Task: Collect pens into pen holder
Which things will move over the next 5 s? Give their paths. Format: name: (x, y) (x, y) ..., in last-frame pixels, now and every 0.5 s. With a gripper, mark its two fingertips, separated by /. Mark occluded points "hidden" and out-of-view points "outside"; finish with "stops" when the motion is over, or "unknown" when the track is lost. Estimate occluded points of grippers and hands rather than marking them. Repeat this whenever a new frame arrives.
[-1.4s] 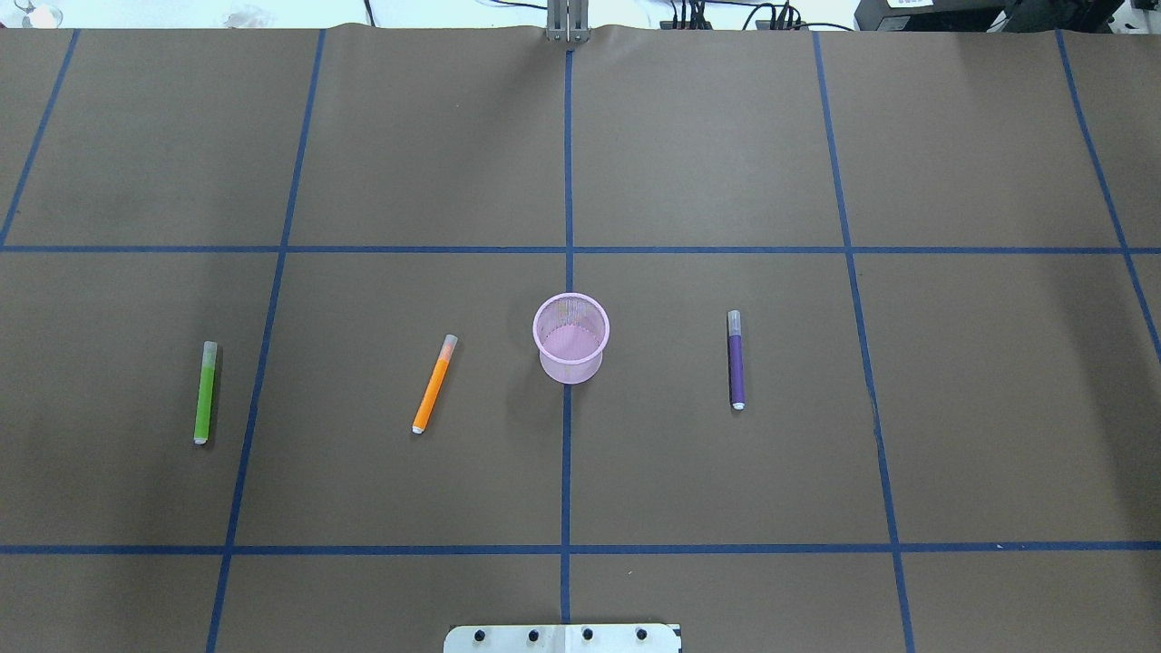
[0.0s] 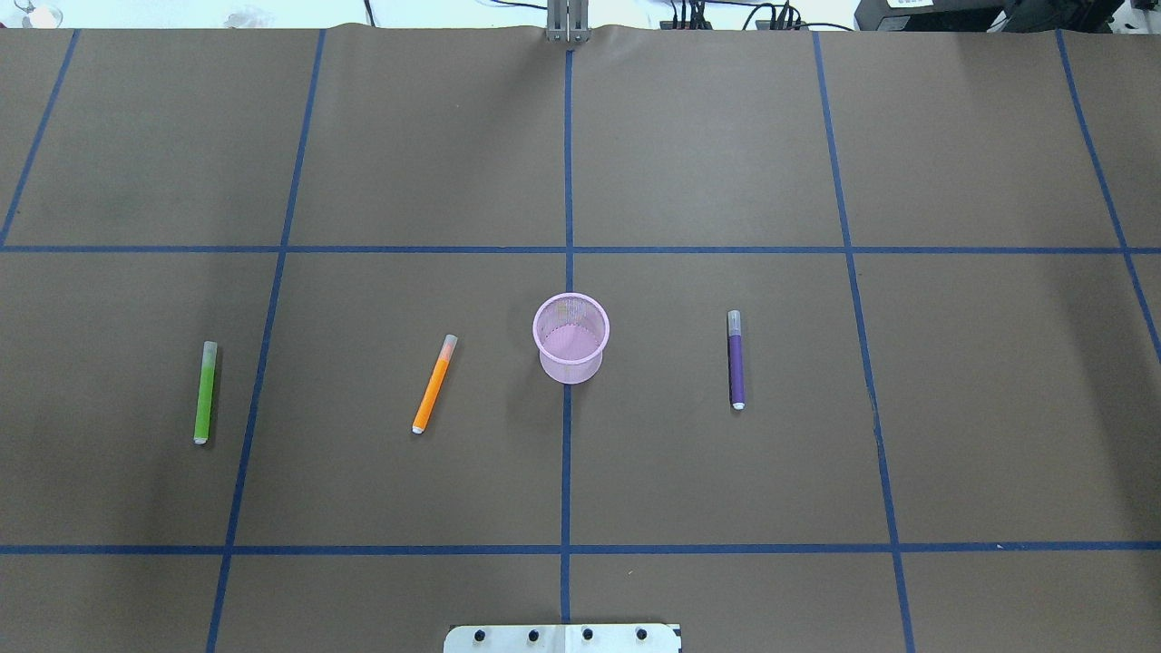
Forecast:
robot's left gripper: outside outside outside outside outside outside (42, 278)/(120, 277) (152, 333)/(223, 325) (181, 340)/(246, 334) (179, 345)/(240, 340) (182, 349)/(236, 344)

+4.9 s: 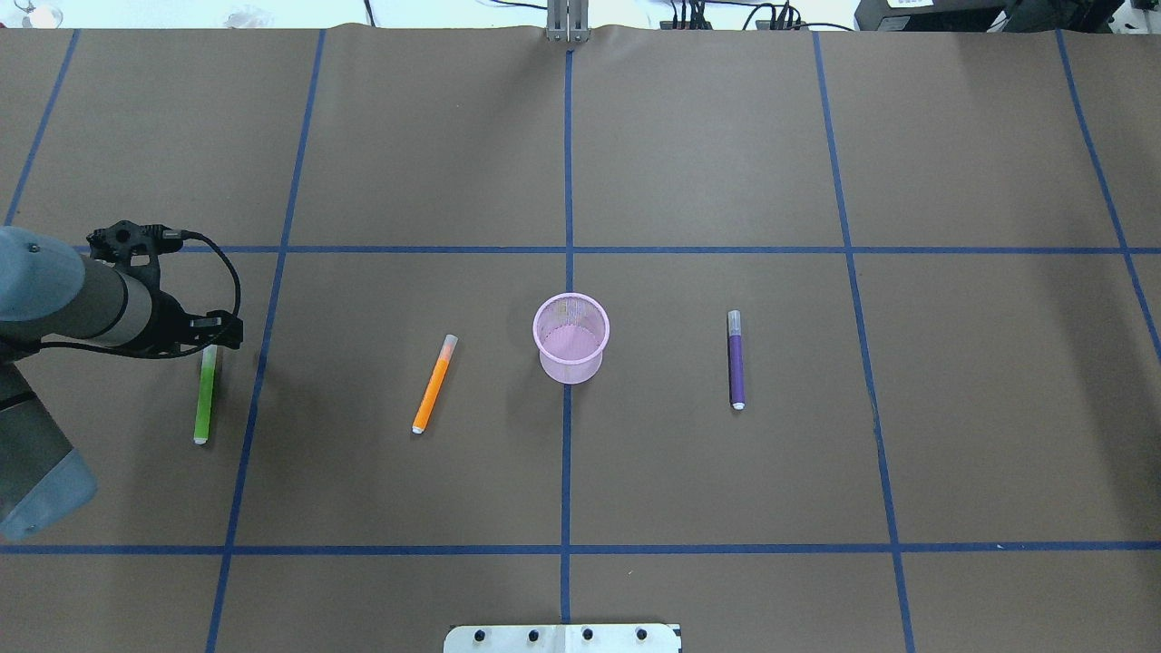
green pen: (205, 392) (205, 392) (205, 392) (205, 392) (205, 392) (205, 392) (205, 392) (205, 392) (201, 392) (228, 340) (298, 249)
robot's left gripper: (181, 348)/(237, 343) (186, 351)/(234, 347) (189, 354)/(234, 350) (192, 359)/(235, 355) (190, 362)/(232, 358) (194, 364)/(231, 361) (197, 364)/(229, 362) (205, 364)/(221, 363) (197, 364)/(210, 363) (224, 308)/(237, 307) (295, 216)/(307, 214)

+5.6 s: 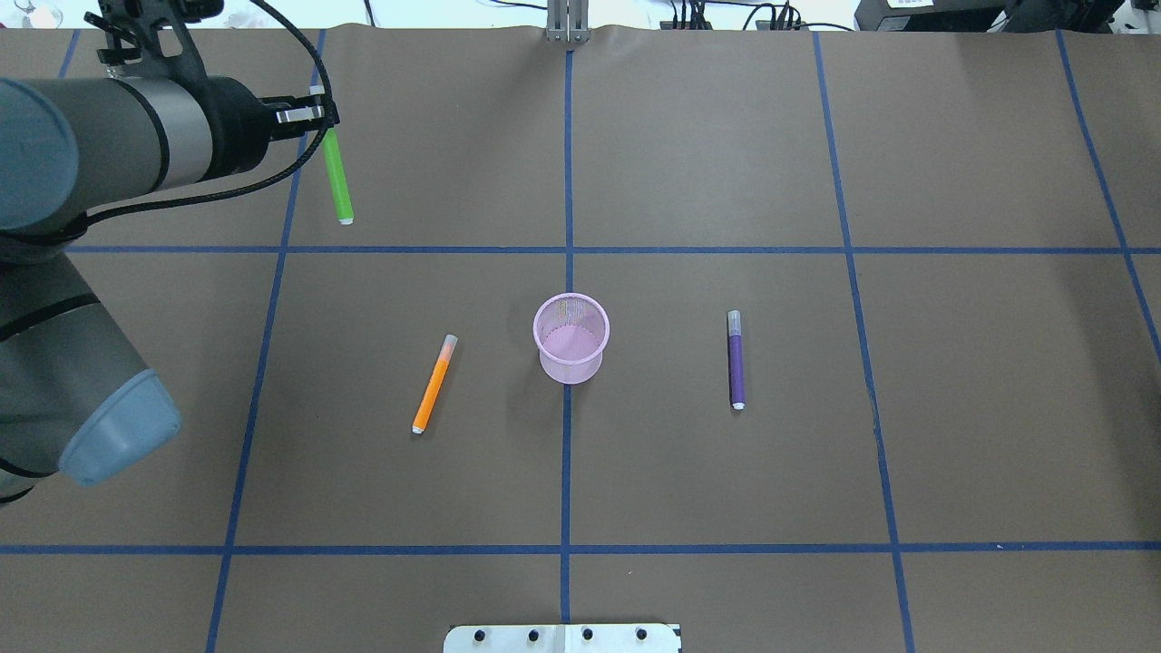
green pen: (332, 154) (380, 167) (423, 178) (429, 179) stops
robot's left gripper: (321, 117)/(335, 116) (390, 131)/(404, 128) (408, 138)/(422, 136) (414, 139)/(428, 137) stops

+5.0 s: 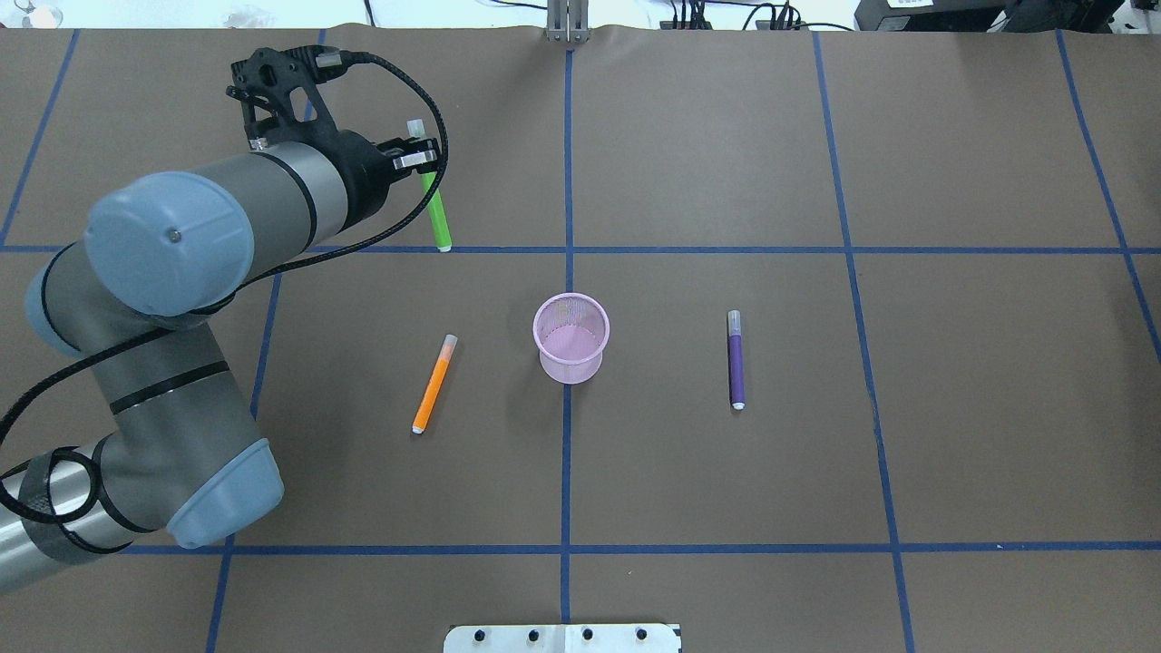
green pen: (430, 185) (440, 192) (504, 221) (538, 253) (566, 282) (568, 292) (566, 296) (575, 316) (579, 325) stops
yellow pen: hidden hidden hidden hidden hidden hidden hidden hidden (1156, 31) (1072, 11) (925, 33)
robot's left gripper: (416, 147)/(430, 145) (424, 152)/(437, 151) (496, 185)/(510, 183) (545, 220)/(559, 219) (559, 249)/(572, 249) (559, 257)/(572, 257) (557, 262)/(570, 262) (541, 261)/(591, 260) (529, 240)/(603, 239) (468, 235)/(538, 236) (429, 269)/(496, 285)
robot's right gripper: outside outside outside outside outside outside outside outside (1148, 49)/(1158, 47) (1062, 15)/(1072, 12) (912, 37)/(922, 33)

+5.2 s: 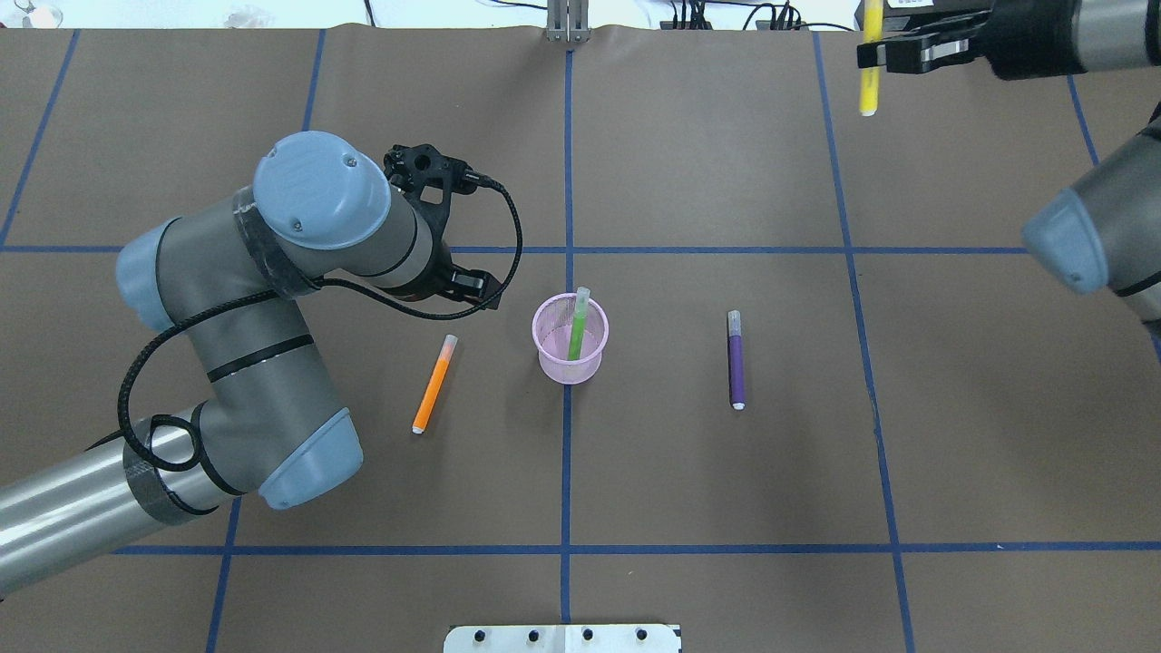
orange pen: (434, 383) (434, 383) (434, 383) (434, 383) (434, 383) (434, 383) (434, 383) (440, 385) (436, 373) (401, 307) (351, 233)
yellow pen: (871, 45) (773, 99) (748, 117) (722, 134) (717, 135) (713, 140) (711, 142) (708, 140) (703, 134) (679, 124) (625, 121)
robot's left gripper: (418, 283)/(483, 301) (397, 317)/(460, 333) (399, 325)/(455, 339) (410, 341)/(463, 355) (417, 355)/(462, 368) (424, 363)/(458, 372) (430, 368)/(456, 375) (441, 373)/(453, 376) (440, 361)/(452, 364) (404, 298)/(417, 300) (342, 210)/(356, 211)
robot's right gripper: (856, 59)/(865, 55) (755, 118)/(765, 114) (729, 138)/(739, 133) (709, 148)/(718, 143) (705, 149)/(715, 144) (699, 155)/(709, 150) (697, 156)/(707, 151) (696, 156)/(706, 151) (691, 148)/(700, 143) (674, 140)/(684, 135) (591, 130)/(602, 126)

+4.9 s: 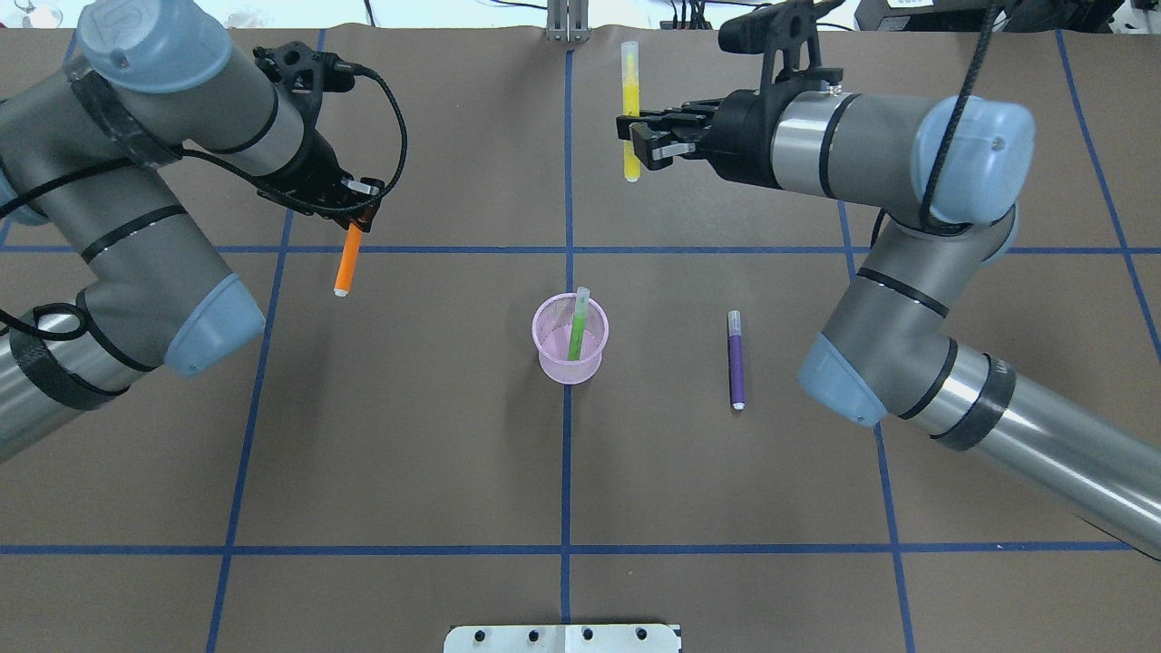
orange pen: (354, 236) (340, 220) (326, 205) (316, 195) (318, 196) (319, 196) (320, 195) (331, 193) (370, 189) (409, 184) (439, 189)
yellow pen: (631, 111) (600, 163) (569, 215) (548, 258) (551, 278) (550, 295) (555, 318) (566, 321) stops
robot's left gripper: (354, 224)/(367, 226) (323, 186)/(337, 188) (315, 184)/(329, 186) (316, 187)/(330, 188) (318, 189)/(331, 191) (319, 190)/(332, 191) (320, 191)/(333, 192) (326, 185)/(339, 186) (339, 144)/(353, 145) (402, 161)/(415, 161) (443, 178)/(457, 177)
robot's right gripper: (614, 127)/(625, 123) (538, 186)/(550, 181) (539, 244)/(549, 236) (536, 265)/(545, 258) (540, 285)/(550, 278) (539, 302)/(548, 294) (526, 309)/(554, 285) (520, 298)/(570, 253) (553, 249)/(610, 213) (633, 201)/(691, 178) (715, 189)/(779, 203)

